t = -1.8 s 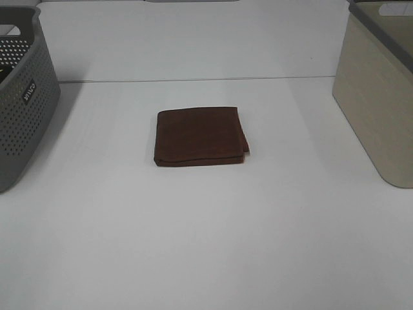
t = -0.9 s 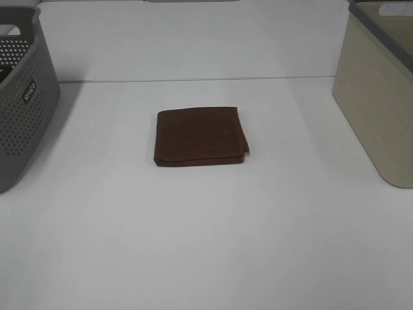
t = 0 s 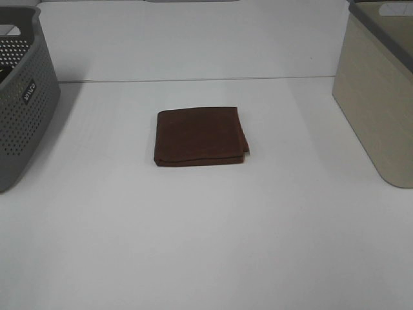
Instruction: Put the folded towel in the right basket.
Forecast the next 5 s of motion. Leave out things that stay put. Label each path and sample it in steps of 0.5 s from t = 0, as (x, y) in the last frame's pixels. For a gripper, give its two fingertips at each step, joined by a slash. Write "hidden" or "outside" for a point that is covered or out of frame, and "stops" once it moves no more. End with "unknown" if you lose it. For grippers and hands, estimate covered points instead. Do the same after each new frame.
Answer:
black robot gripper: outside outside outside outside outside outside outside outside (266, 75)/(299, 77) (231, 115)/(259, 122) (225, 125)/(246, 128)

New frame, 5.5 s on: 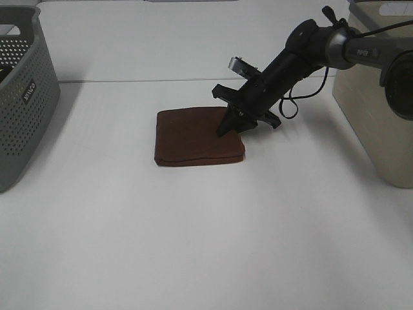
folded brown towel: (200, 136) (221, 107) (259, 48) (323, 11) (398, 22) hidden hidden hidden hidden hidden hidden
black robot gripper: (219, 136)/(234, 134) (228, 93)/(237, 92) (265, 25)/(272, 24) outside outside outside outside outside outside outside outside

